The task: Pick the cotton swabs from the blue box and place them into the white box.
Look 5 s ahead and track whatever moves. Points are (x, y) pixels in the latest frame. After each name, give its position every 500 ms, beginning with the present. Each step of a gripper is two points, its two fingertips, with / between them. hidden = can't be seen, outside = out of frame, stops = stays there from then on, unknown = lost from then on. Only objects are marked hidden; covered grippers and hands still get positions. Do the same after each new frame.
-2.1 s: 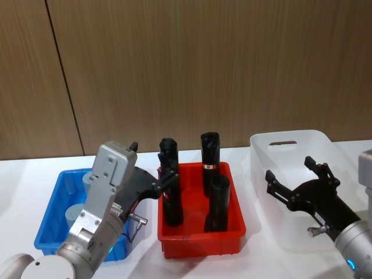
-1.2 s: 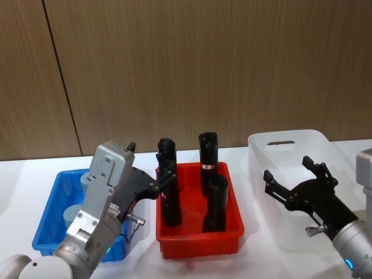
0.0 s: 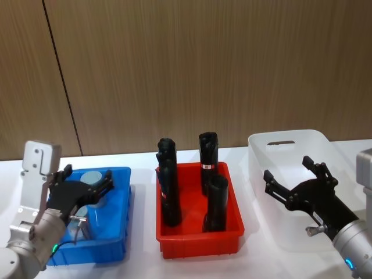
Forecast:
cotton swab jar with blue lid: (78, 223) (80, 223) (81, 223) (78, 223) (78, 223) (78, 223) (78, 219) (80, 205) (88, 186) (104, 175) (126, 175)
robot's left gripper: (72, 171)/(109, 177) (61, 185)/(97, 189) (54, 201)/(90, 202) (54, 210)/(88, 209) (60, 213)/(94, 213) (64, 218)/(96, 218) (68, 217)/(90, 217) (66, 199)/(89, 201) (75, 176)/(98, 181) (94, 164)/(115, 173) (116, 161)/(134, 173)

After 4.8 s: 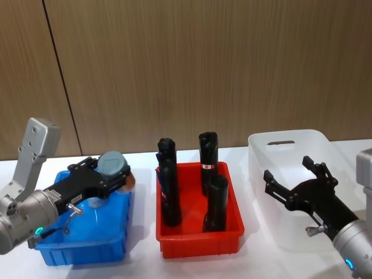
cotton swab jar with blue lid: (116, 172) (141, 180) (165, 191) (179, 200) (181, 203) stops
robot's left gripper: (107, 161)/(126, 172) (133, 165)/(148, 178) (157, 175)/(168, 192) (172, 183)/(180, 202) (176, 185)/(183, 204) stops
robot's right gripper: (267, 172)/(305, 158) (267, 172)/(305, 158) (267, 172)/(305, 158) (267, 172)/(305, 158) (266, 172)/(303, 158) (252, 183)/(287, 162) (234, 199)/(263, 169) (221, 214)/(242, 177) (209, 230)/(221, 189) (194, 233)/(203, 192) (187, 231)/(196, 191)

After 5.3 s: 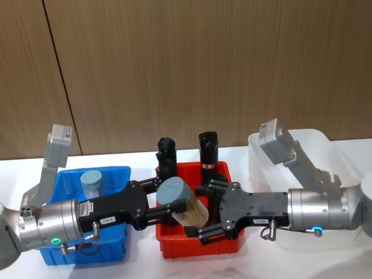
cotton swab jar with blue lid: (182, 203) (182, 203) (182, 202) (184, 201) (188, 198) (205, 186) (238, 168) (269, 156) (291, 161) (296, 184) (294, 196)
robot's right gripper: (186, 229)/(196, 190) (183, 230)/(193, 192) (182, 224)/(189, 197) (183, 222)/(189, 197) (185, 220)/(192, 196) (203, 208)/(211, 185) (234, 188)/(244, 168) (265, 171)/(278, 155) (288, 169)/(302, 156) (291, 176)/(312, 158) (289, 177)/(311, 157)

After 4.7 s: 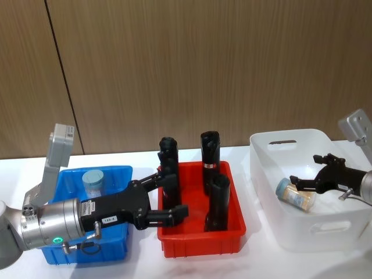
robot's left gripper: (174, 182)/(185, 211) (175, 181)/(186, 210) (176, 179)/(193, 206) (173, 176)/(196, 202) (167, 171)/(194, 194) (159, 164)/(190, 185) (148, 157)/(182, 176) (136, 149)/(173, 167) stops
robot's right gripper: (290, 177)/(312, 157) (287, 178)/(310, 157) (274, 179)/(299, 158) (265, 178)/(294, 159) (263, 175)/(296, 158) (267, 172)/(304, 158) (267, 171)/(305, 158) (267, 172)/(305, 158) (267, 172)/(305, 158) (264, 176)/(299, 161) (250, 186)/(282, 169)

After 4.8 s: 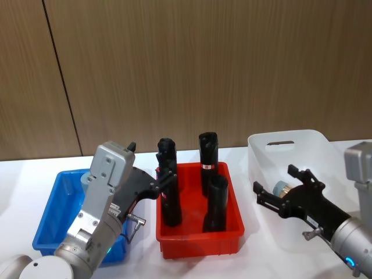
black roll of trash bags: (216, 205) (218, 205) (217, 205) (216, 205) (216, 205) (217, 205) (219, 203) (221, 198) (229, 180) (247, 150) (272, 130)
robot's right gripper: (256, 183)/(290, 166) (242, 190)/(271, 172) (224, 199)/(251, 179) (213, 199)/(239, 179) (206, 196)/(232, 177) (204, 193)/(230, 174) (206, 189)/(226, 176) (209, 181)/(221, 174) (218, 161)/(229, 154) (241, 126)/(252, 120) (267, 102)/(279, 96)

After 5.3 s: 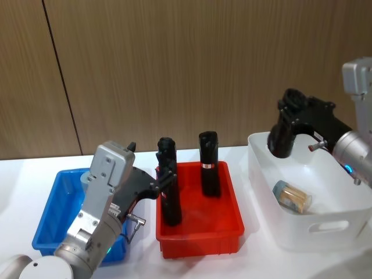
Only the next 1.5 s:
black roll of trash bags: (287, 123) (302, 142) (310, 167) (302, 177)
robot's right gripper: (282, 101)/(294, 96) (294, 110)/(309, 105) (289, 117)/(318, 106) (288, 118)/(321, 107)

